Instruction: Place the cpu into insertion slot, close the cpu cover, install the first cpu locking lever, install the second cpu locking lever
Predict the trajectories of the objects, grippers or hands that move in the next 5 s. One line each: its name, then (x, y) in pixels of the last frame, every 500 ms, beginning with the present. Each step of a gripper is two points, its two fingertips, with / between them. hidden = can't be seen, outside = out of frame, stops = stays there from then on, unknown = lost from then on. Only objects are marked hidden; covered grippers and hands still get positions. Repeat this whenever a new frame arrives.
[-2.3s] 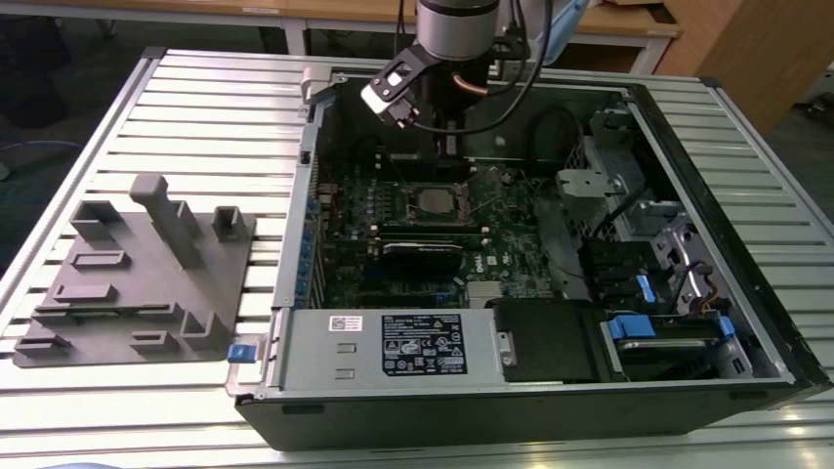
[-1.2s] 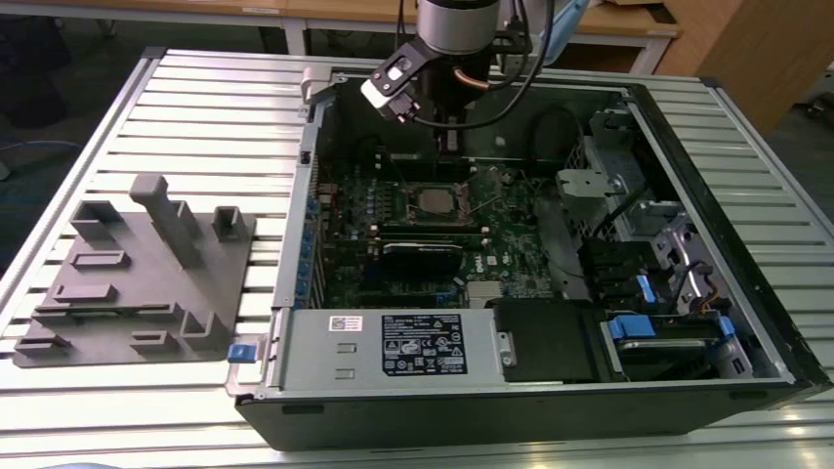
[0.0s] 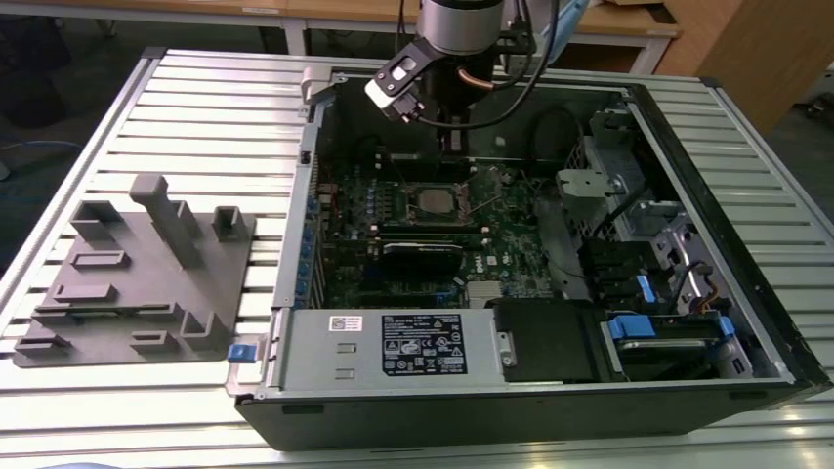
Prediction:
gripper: (448, 181)/(448, 181) (448, 181)/(448, 181) (451, 181)/(451, 181) (454, 181)/(454, 181) (455, 181)/(455, 181) (456, 181)/(456, 181) (456, 181)/(456, 181) (458, 181)/(458, 181) (462, 181)/(462, 181) stops

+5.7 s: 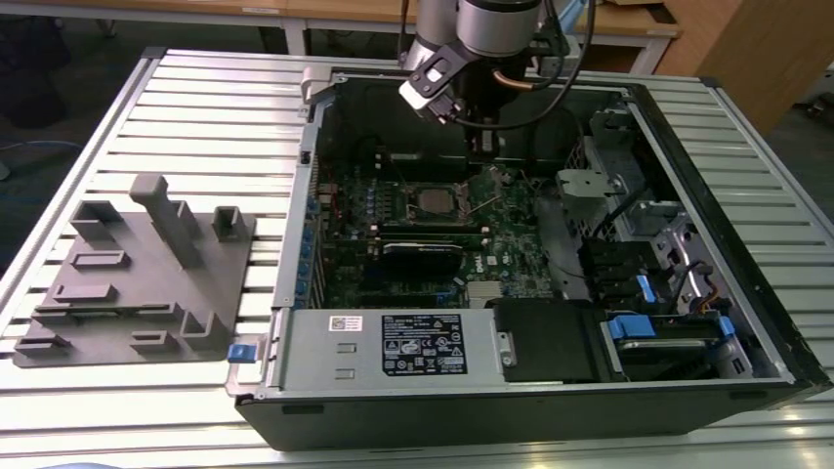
gripper: (475, 181)/(475, 181) (481, 181)/(480, 181) (482, 181)/(482, 181) (482, 181)/(482, 181) (483, 181)/(483, 181) (487, 181)/(487, 181) (491, 181)/(491, 181) (496, 181)/(496, 181) (502, 181)/(502, 181) (508, 182)/(508, 181) (512, 182)/(512, 181)

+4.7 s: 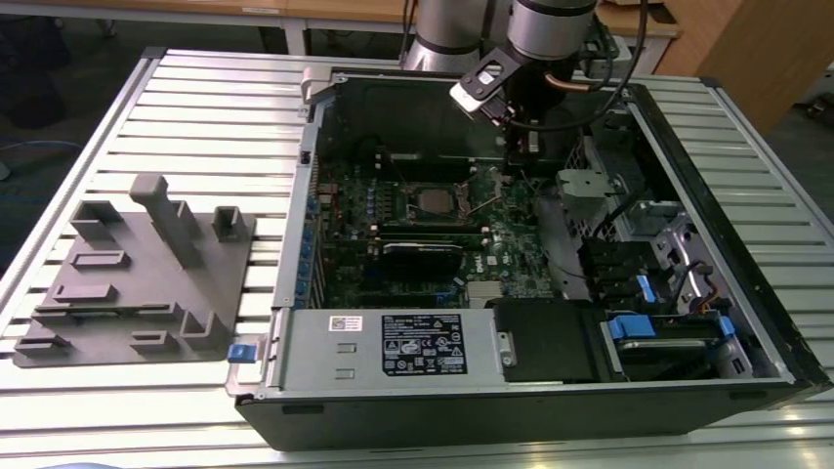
gripper: (510, 182)/(510, 181) (512, 182)/(512, 181) (512, 182)/(512, 181) (515, 182)/(515, 181) (517, 182)/(517, 182) (520, 183)/(520, 183) (518, 188)/(518, 187) (518, 189)/(518, 189) (515, 189)/(514, 189) (505, 189)/(505, 189) (493, 189)/(493, 189)

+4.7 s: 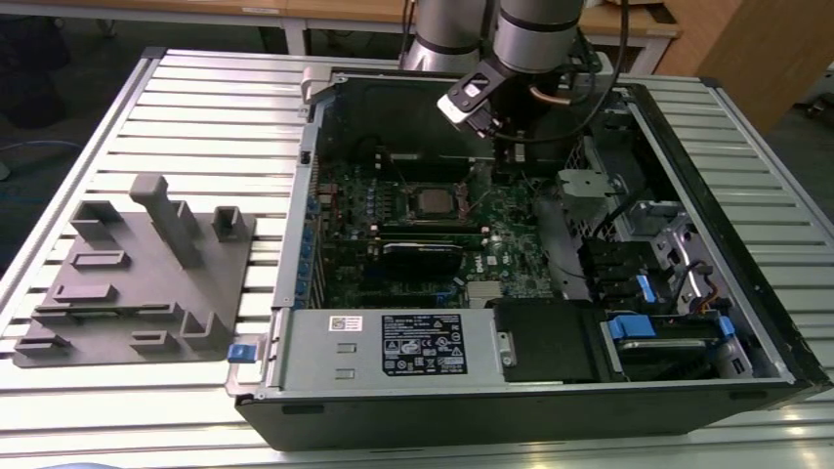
metal CPU socket cover: (476, 186) (462, 191) (448, 197) (437, 201) stops
gripper: (501, 189)/(501, 189) (487, 189)/(487, 189) (471, 189)/(471, 189) (468, 189)/(468, 189) (468, 189)/(468, 189) (464, 189)/(464, 189) (451, 190)/(451, 190) (443, 192)/(443, 191) stops

